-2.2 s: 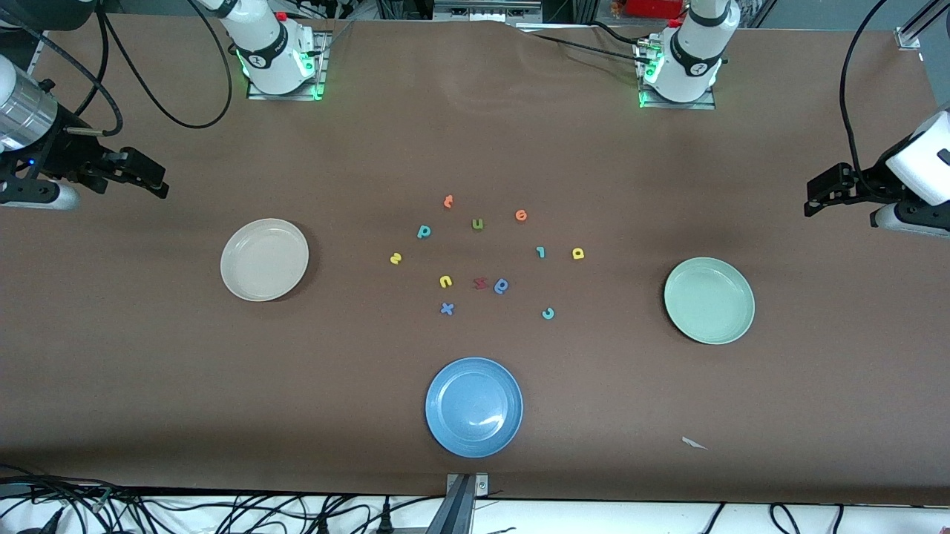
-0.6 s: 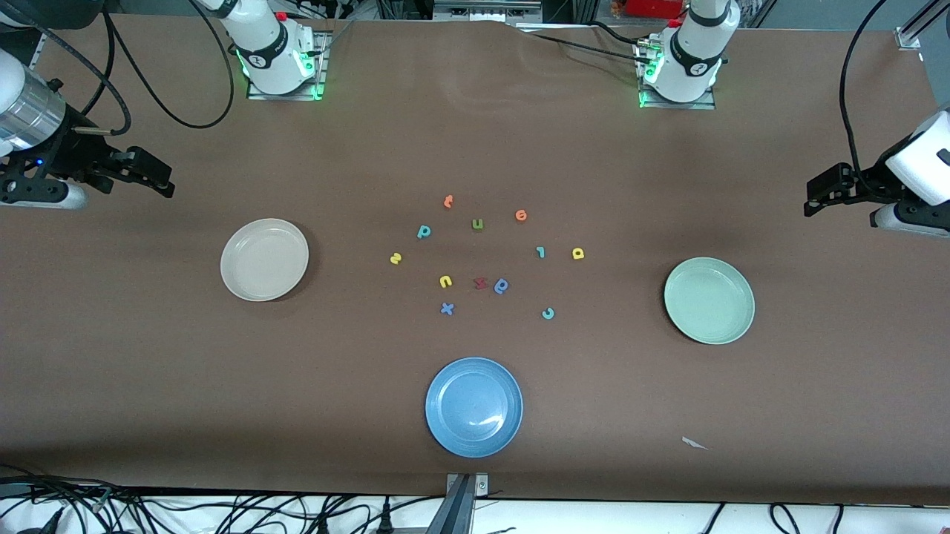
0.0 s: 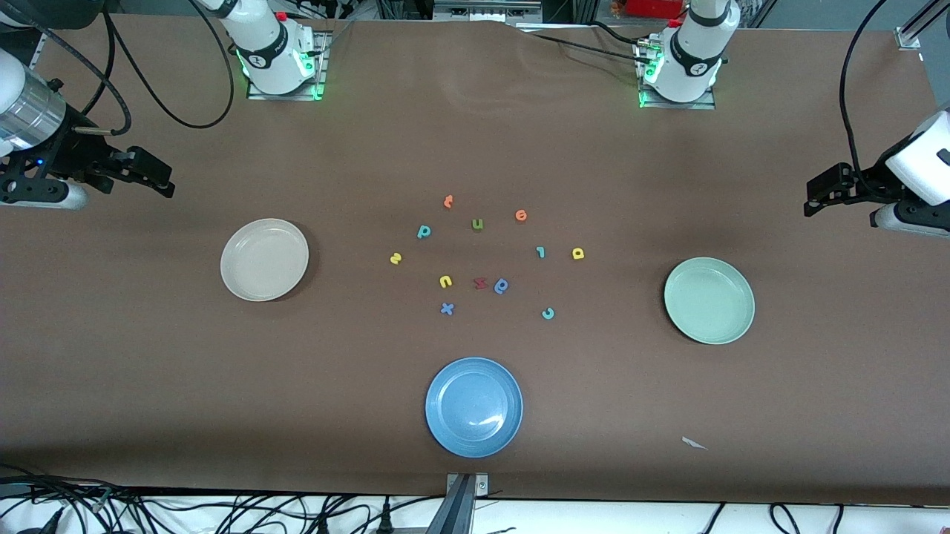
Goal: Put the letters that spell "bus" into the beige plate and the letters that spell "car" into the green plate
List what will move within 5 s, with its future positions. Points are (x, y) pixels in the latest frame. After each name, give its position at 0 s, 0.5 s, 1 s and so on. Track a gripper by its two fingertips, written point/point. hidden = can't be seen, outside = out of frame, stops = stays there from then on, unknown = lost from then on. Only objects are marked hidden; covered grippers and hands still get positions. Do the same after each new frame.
robot's left gripper: (806, 212)/(866, 222) (806, 212)/(866, 222) (806, 212)/(866, 222) (806, 212)/(866, 222) (806, 212)/(866, 222) (806, 212)/(866, 222) (806, 212)/(867, 222) (806, 212)/(867, 222) (801, 214)/(861, 223) (727, 244)/(780, 255) (632, 264)/(678, 269)
robot's right gripper: (114, 189)/(170, 193) (114, 189)/(170, 193) (114, 189)/(170, 193) (114, 189)/(170, 193) (114, 189)/(170, 193) (114, 189)/(170, 193) (115, 189)/(170, 193) (131, 190)/(186, 192) (179, 215)/(230, 216) (293, 249)/(338, 255) (370, 245)/(402, 264)

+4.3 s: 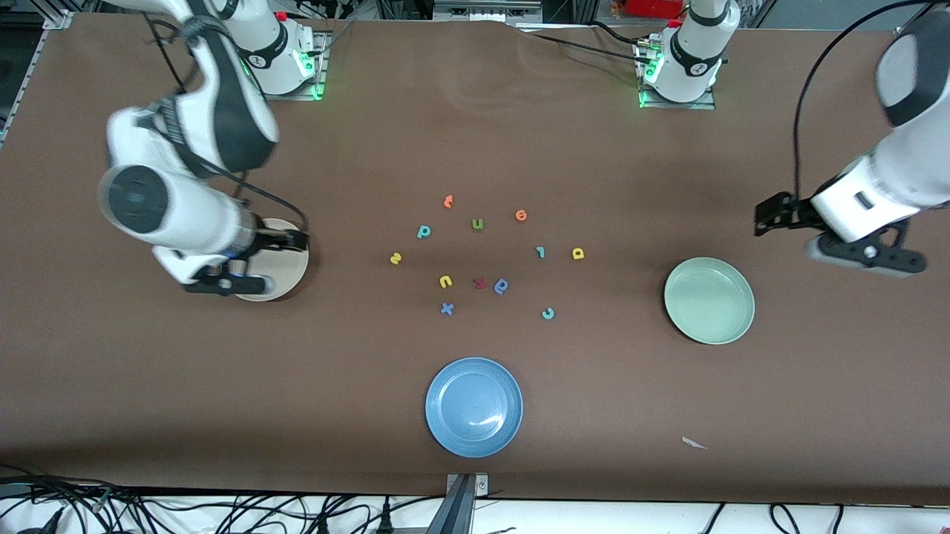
yellow letter s: (395, 258) (395, 258) (395, 258) (395, 258) (394, 259) (389, 265) hidden hidden hidden (278, 251) (278, 251)
robot's left gripper: (760, 231)/(816, 242) (659, 263)/(707, 269) (593, 262)/(634, 264) (569, 260)/(607, 260) (567, 260)/(602, 258) (567, 255)/(595, 252) (567, 255)/(591, 253) (571, 256)/(585, 254) (575, 254)/(586, 253) (628, 278)/(640, 278) (697, 293)/(710, 296)
robot's right gripper: (247, 244)/(294, 246) (355, 244)/(394, 260) (383, 247)/(402, 261) (393, 246)/(410, 261) (393, 253)/(409, 267) (392, 261)/(398, 267) (313, 257)/(320, 262) (268, 247)/(277, 253) (275, 240)/(302, 258) (363, 227)/(391, 251) (408, 230)/(430, 249)

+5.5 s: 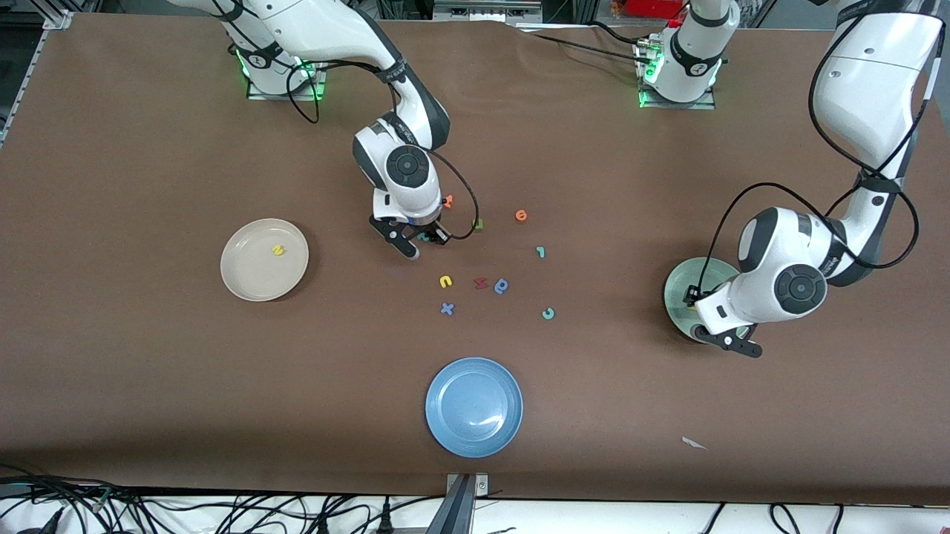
teal letter b: (423, 236) hidden hidden hidden hidden hidden hidden (246, 252) stops
robot's left gripper: (691, 302)/(714, 310) (632, 299)/(672, 304) (558, 274)/(596, 270) (532, 258)/(563, 251) (527, 253)/(550, 248) (532, 253)/(546, 250) (535, 252)/(542, 250) (545, 258)/(552, 256) (628, 293)/(636, 293) (702, 307)/(710, 309) (687, 306)/(717, 314)
robot's right gripper: (423, 231)/(433, 239) (401, 233)/(409, 240) (292, 248)/(302, 254) (231, 245)/(242, 249) (228, 244)/(250, 253) (263, 247)/(300, 262) (338, 266)/(379, 265) (404, 280)/(435, 272) (424, 283)/(449, 275) (430, 285)/(451, 279) (435, 286)/(452, 281)

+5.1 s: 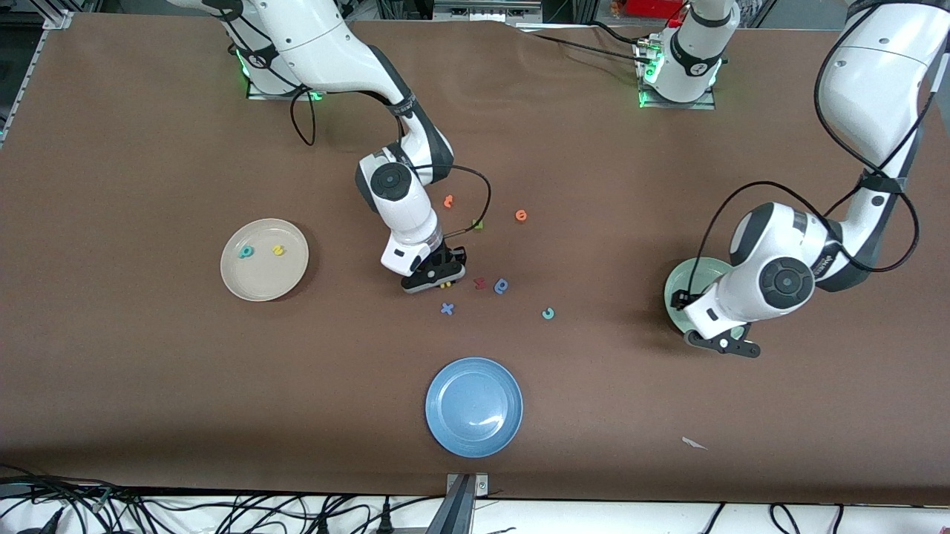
yellow letter u: (445, 280) (447, 283) hidden (280, 277) (254, 264) stops
robot's left gripper: (679, 306)/(712, 313) (582, 316)/(622, 311) (544, 321)/(581, 307) (535, 325)/(565, 310) (530, 324)/(554, 312) (532, 323)/(552, 312) (533, 322)/(553, 312) (536, 320)/(555, 310) (538, 318)/(556, 309) (541, 319)/(556, 311) (546, 321)/(556, 315)
robot's right gripper: (437, 285)/(453, 280) (441, 286)/(452, 282) (375, 291)/(388, 289) (269, 273)/(281, 272) (235, 268)/(263, 267) (203, 256)/(249, 252) (173, 239)/(222, 235) (145, 216)/(199, 217) (103, 183)/(160, 186) (110, 186)/(166, 189) (116, 181)/(170, 184)

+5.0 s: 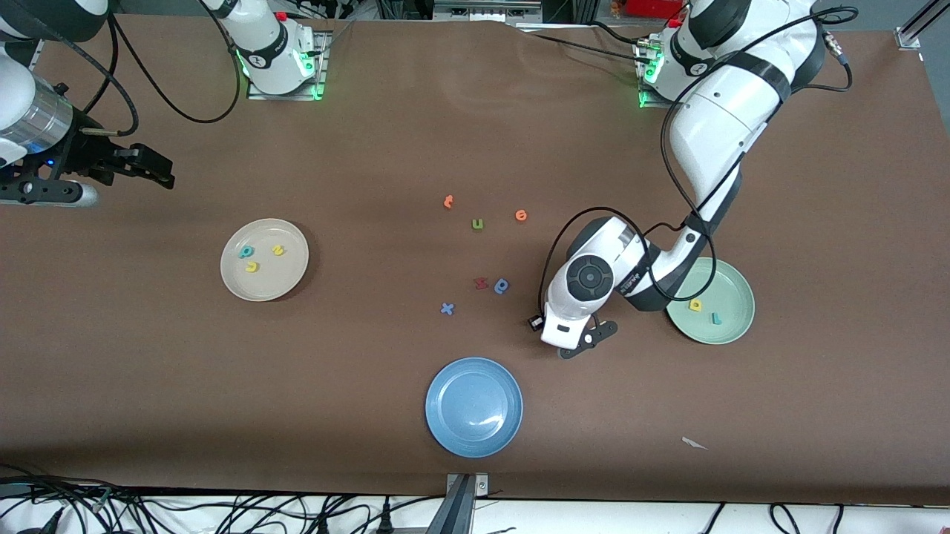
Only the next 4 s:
robot's left gripper: (546, 320)/(556, 315) (603, 323)/(614, 319) (678, 318)/(690, 318) (705, 302)/(727, 302) (713, 300)/(759, 298) (744, 282)/(791, 284) (793, 234)/(851, 238) (802, 216)/(861, 219) unknown

